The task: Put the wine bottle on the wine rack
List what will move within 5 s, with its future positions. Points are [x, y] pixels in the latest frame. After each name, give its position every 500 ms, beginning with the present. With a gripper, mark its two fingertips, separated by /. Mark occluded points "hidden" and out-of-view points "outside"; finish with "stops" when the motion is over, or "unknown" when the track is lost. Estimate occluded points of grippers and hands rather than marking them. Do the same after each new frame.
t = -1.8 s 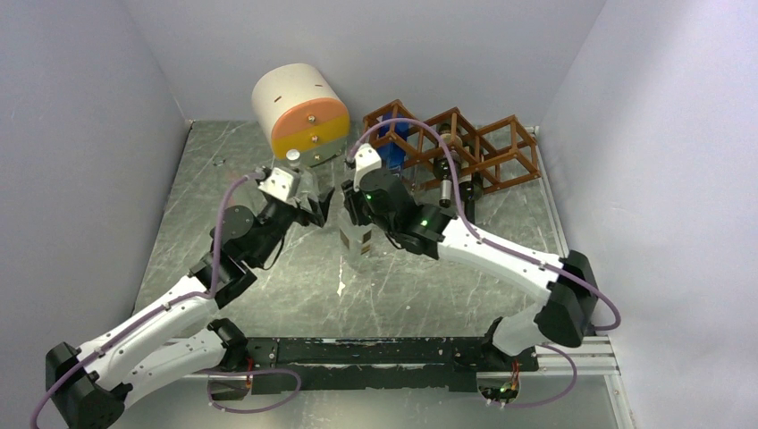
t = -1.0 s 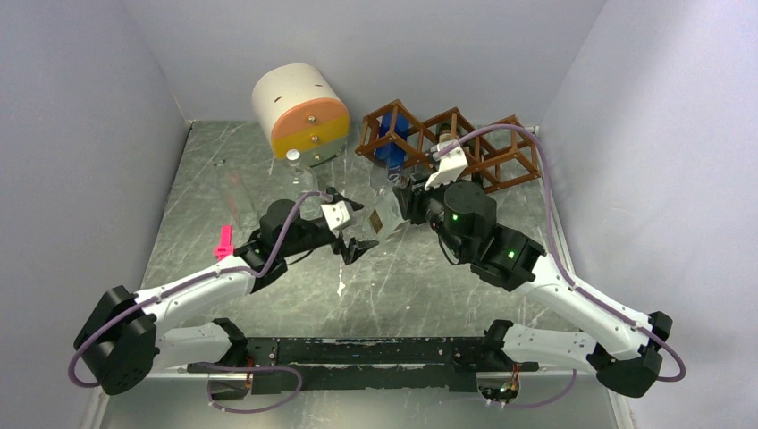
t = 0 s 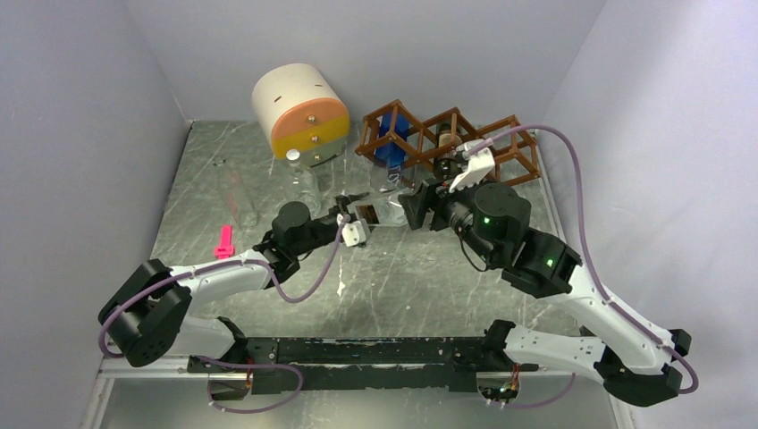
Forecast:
square clear bottle with dark label: [386, 210] [385, 194] [376, 178] [375, 179] [375, 181] [375, 181] [373, 180] [385, 173] [443, 164] [482, 180] [499, 183]
robot's left gripper: [370, 195]/[379, 220] [369, 171]/[375, 193] [376, 169]/[379, 184] [378, 172]/[381, 187] [379, 175]/[381, 191] [376, 174]/[378, 191] [375, 173]/[377, 191] [374, 165]/[385, 198] [357, 180]/[378, 215] [345, 194]/[370, 223] [339, 205]/[364, 230]
robot's right gripper: [401, 195]/[431, 186] [402, 192]/[439, 180] [395, 210]/[430, 194] [392, 219]/[426, 201] [393, 222]/[421, 205] [390, 220]/[416, 204] [389, 219]/[416, 203] [398, 213]/[427, 202] [443, 207]/[474, 206] [474, 223]/[505, 228] [491, 221]/[519, 229]

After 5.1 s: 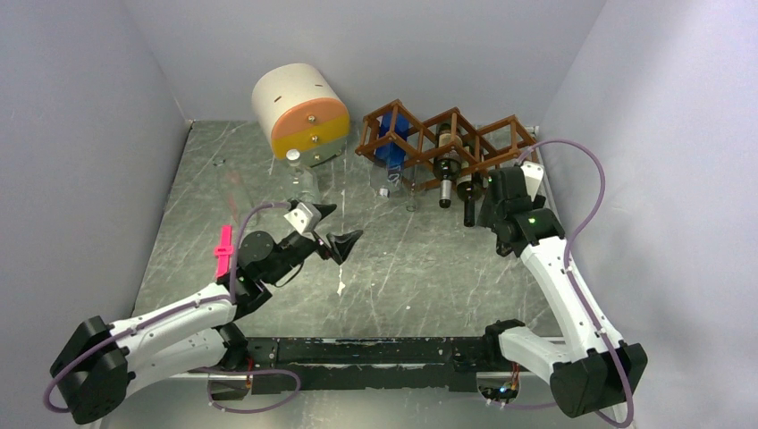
square clear bottle with dark label: [502, 182] [502, 184] [502, 180] [503, 175] [502, 165] stops
robot's right gripper: [491, 217]/[519, 225] [490, 206]/[516, 216] [489, 197]/[513, 206] [490, 190]/[514, 197] [490, 184]/[513, 190] [489, 178]/[513, 182] [487, 174]/[516, 179] [490, 163]/[522, 170] [496, 180]/[521, 192] [494, 193]/[504, 198] [492, 189]/[500, 194]

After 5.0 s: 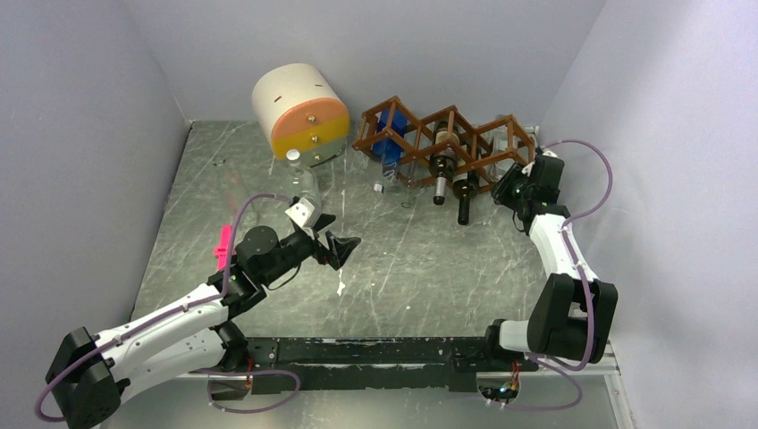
round clear bottle with silver cap: [303, 190] [303, 190] [303, 190] [303, 190] [303, 190] [304, 191] [304, 193] [320, 208] [336, 223] stops
robot's left gripper: [336, 217]/[360, 238] [336, 217]/[360, 238] [335, 216]/[359, 237] [317, 187]/[351, 194] [275, 167]/[311, 162] [282, 159]/[307, 156] [292, 165]/[305, 165] [324, 190]/[337, 193] [322, 182]/[349, 192] [270, 167]/[302, 172] [250, 173]/[284, 174]
robot's right gripper: [491, 189]/[500, 193] [489, 190]/[495, 196] [493, 185]/[508, 205] [501, 168]/[521, 184] [455, 158]/[477, 163] [425, 170]/[445, 169] [424, 172]/[444, 171] [420, 176]/[439, 175] [408, 186]/[428, 183] [339, 206]/[363, 192] [315, 201]/[340, 188]

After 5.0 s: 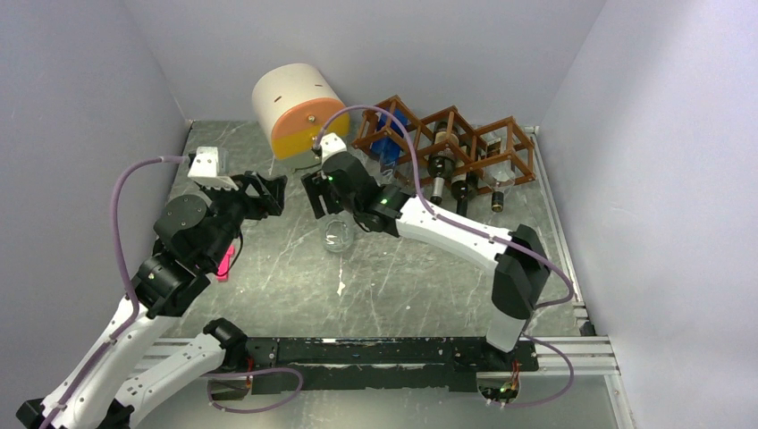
round clear bottle with silver cap: [336, 223] [336, 223] [341, 230] [353, 232] [360, 235] [357, 236] [353, 238] [350, 238] [347, 237] [347, 236] [359, 229]
robot's left gripper: [251, 174]/[285, 175] [257, 176]/[290, 177] [274, 181]/[305, 180] [301, 204]/[330, 204] [309, 211]/[336, 209] [318, 222]/[343, 219] [323, 222]/[346, 221] [325, 223]/[346, 222] [325, 222]/[346, 221] [323, 218]/[344, 217] [300, 193]/[325, 191]
robot's right gripper: [312, 200]/[337, 187] [323, 197]/[335, 191] [342, 207]/[354, 201] [366, 231]/[378, 226] [377, 251]/[388, 246] [376, 264]/[386, 259] [375, 281]/[385, 275] [370, 283]/[383, 274] [363, 277]/[378, 269] [366, 275]/[375, 269] [375, 268]/[385, 262]

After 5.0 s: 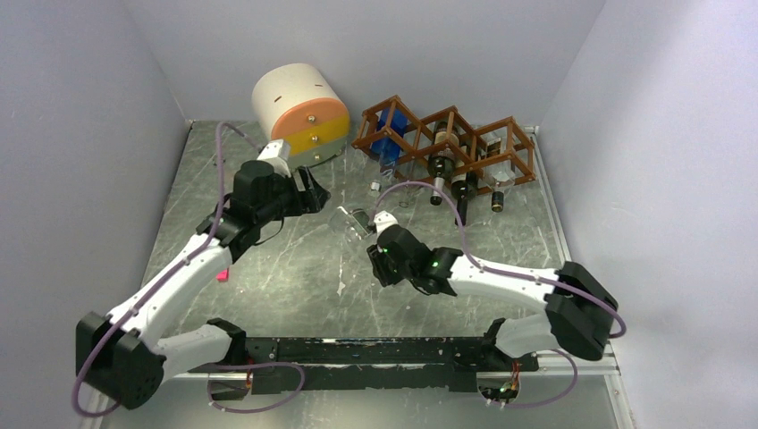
round clear bottle with silver cap: [359, 229] [364, 147] [453, 114] [478, 125] [479, 135] stops
slim transparent glass bottle: [237, 196] hidden [237, 196] [237, 196] [237, 196] [237, 196] [237, 196] hidden [237, 196] [240, 196] [284, 207]
robot's left gripper: [304, 196]/[329, 194] [278, 187]/[305, 184] [266, 196]/[294, 195] [271, 208]/[299, 208] [276, 211]/[303, 212] [276, 211]/[304, 212] [275, 211]/[303, 211] [240, 203]/[277, 195] [208, 179]/[243, 160] [218, 172]/[232, 165] [266, 170]/[278, 169]
robot's right gripper: [376, 271]/[385, 265] [372, 213]/[383, 207] [446, 144]/[459, 144] [470, 161]/[482, 164] [471, 169]/[482, 172] [466, 162]/[485, 167] [473, 144]/[499, 152] [471, 122]/[498, 127] [454, 135]/[477, 137] [450, 140]/[472, 139] [440, 148]/[461, 146]

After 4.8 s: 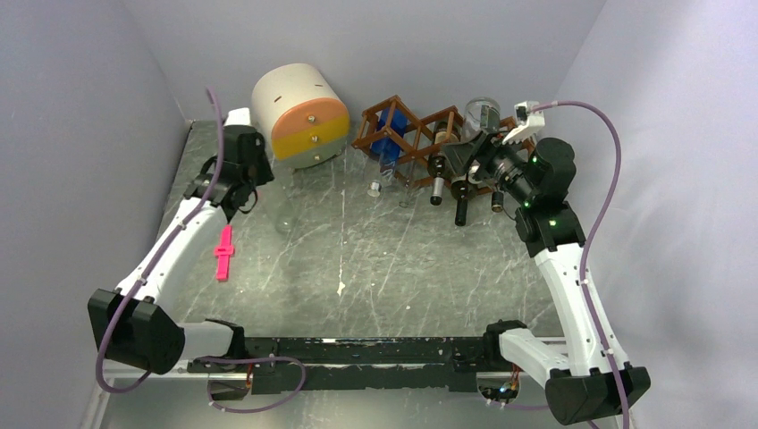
slim transparent glass bottle: [276, 201] [302, 220] [311, 226] [311, 226] [311, 226] [311, 226] [318, 229] [328, 210] [341, 204] [358, 204] [370, 207]
robot's left gripper: [255, 169]/[267, 167] [299, 189]/[311, 191] [295, 192]/[326, 199] [280, 175]/[313, 182] [253, 173]/[288, 170] [230, 192]/[264, 181] [257, 215]/[289, 213] [316, 199]/[340, 222] [343, 198]/[354, 221] [351, 183]/[356, 206] [366, 182]/[366, 200]
robot's right gripper: [442, 146]/[463, 144] [411, 174]/[432, 169] [396, 190]/[417, 183] [370, 218]/[390, 207] [314, 224]/[337, 209] [293, 210]/[311, 197] [308, 204]/[317, 197] [334, 178]/[344, 173] [348, 183]/[358, 178] [377, 189]/[408, 173] [369, 204]/[400, 188]

